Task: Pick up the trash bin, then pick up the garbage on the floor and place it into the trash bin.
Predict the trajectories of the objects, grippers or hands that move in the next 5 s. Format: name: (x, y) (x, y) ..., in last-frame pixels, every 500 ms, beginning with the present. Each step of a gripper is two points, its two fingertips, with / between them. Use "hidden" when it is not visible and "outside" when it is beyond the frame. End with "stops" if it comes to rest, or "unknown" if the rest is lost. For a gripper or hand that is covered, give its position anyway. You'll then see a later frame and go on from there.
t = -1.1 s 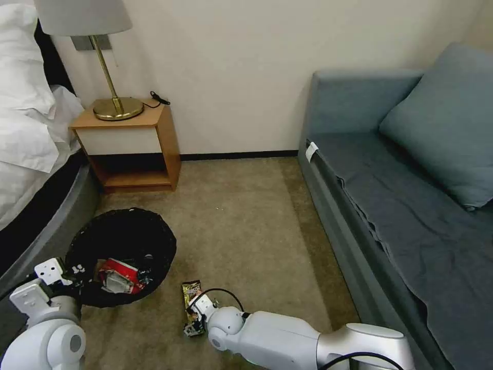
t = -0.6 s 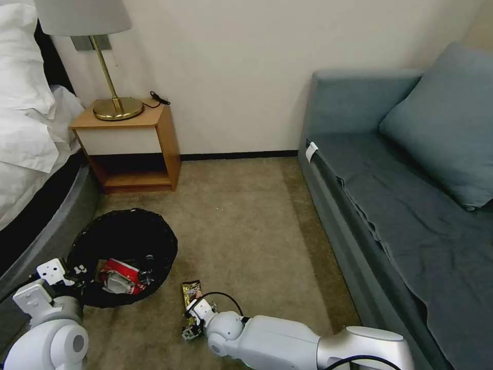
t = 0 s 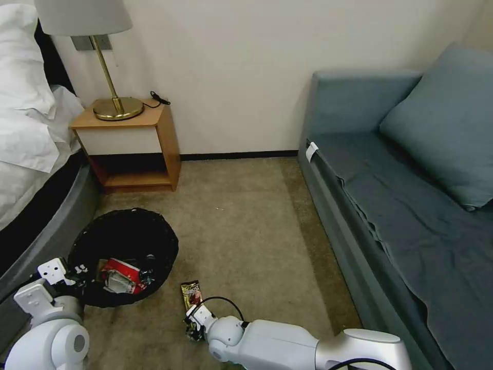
trash bin with black liner: (123, 257) (125, 257) (126, 258) (128, 258) (130, 258) (136, 256) (136, 256) (140, 268) (144, 280) stops
colorful snack wrapper: (193, 306) (195, 303) (189, 286) (168, 248) (147, 210) (136, 232) (143, 244) (146, 261) (150, 277) stops
robot's left gripper: (79, 263)/(79, 262) (80, 262)/(81, 262) (81, 262)/(82, 261) (84, 262)/(85, 262) (90, 262)/(90, 262) (94, 261)/(94, 260) (94, 261)/(95, 260) (99, 266)/(100, 265) (108, 290)/(109, 290) (109, 296)/(111, 294) (92, 290)/(111, 276)
robot's right gripper: (202, 315)/(188, 330) (199, 318)/(197, 321) (202, 305)/(202, 305) (214, 236)/(214, 236) (155, 231)/(154, 231) (148, 257)/(147, 257) (156, 245)/(141, 254) (169, 199)/(136, 217) (193, 186)/(159, 201) (200, 189)/(166, 203) (203, 191)/(170, 206)

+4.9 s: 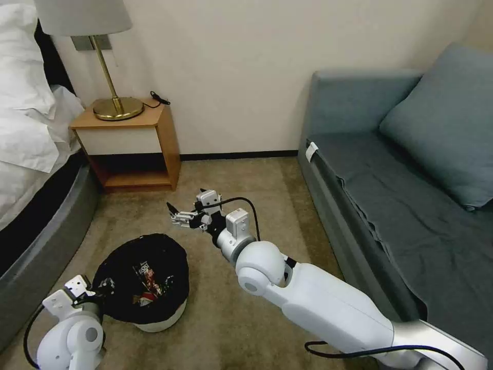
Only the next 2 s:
robot's left gripper: (97, 290)/(111, 280) (80, 247)/(115, 236) (91, 227)/(132, 223) (99, 230)/(140, 229) (96, 233)/(137, 230)
robot's right gripper: (203, 190)/(170, 205) (213, 184)/(180, 195) (336, 170)/(297, 172) (373, 202)/(328, 196) (369, 208)/(325, 202)

